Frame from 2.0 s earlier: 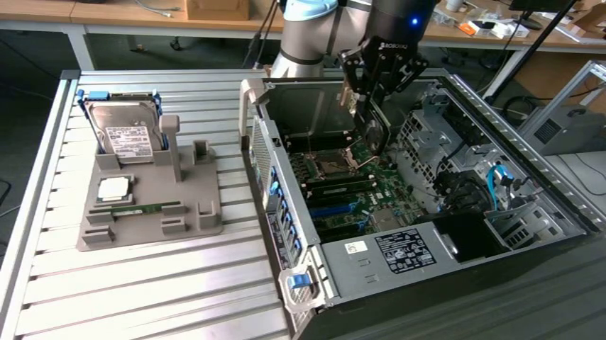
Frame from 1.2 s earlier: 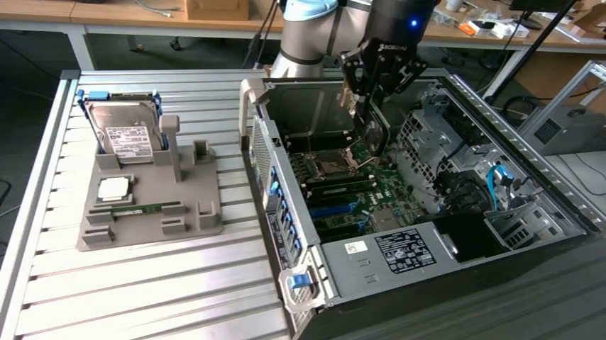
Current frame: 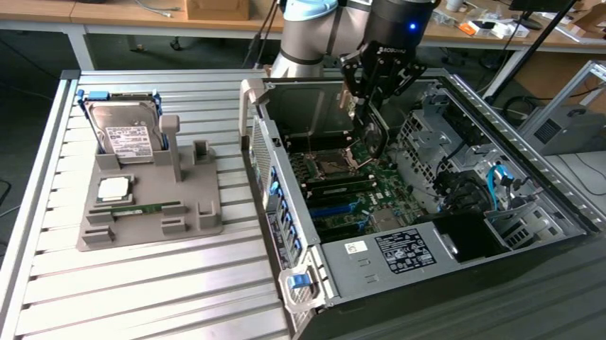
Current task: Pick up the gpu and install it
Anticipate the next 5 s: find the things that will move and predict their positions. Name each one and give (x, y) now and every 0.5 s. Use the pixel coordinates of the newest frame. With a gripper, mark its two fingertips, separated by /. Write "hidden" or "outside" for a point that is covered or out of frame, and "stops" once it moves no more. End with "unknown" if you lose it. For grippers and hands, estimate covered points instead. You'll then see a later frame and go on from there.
graphics card: (368, 126) (368, 126) (368, 127) (367, 128) (367, 128) (366, 130) (365, 133) (364, 134) stops
gripper: (370, 114)/(361, 114) (370, 115)/(360, 115) (370, 115)/(360, 116) (370, 116)/(360, 116) (369, 117)/(360, 117) (369, 118)/(359, 118) (368, 121)/(358, 121) (367, 123)/(357, 123) stops

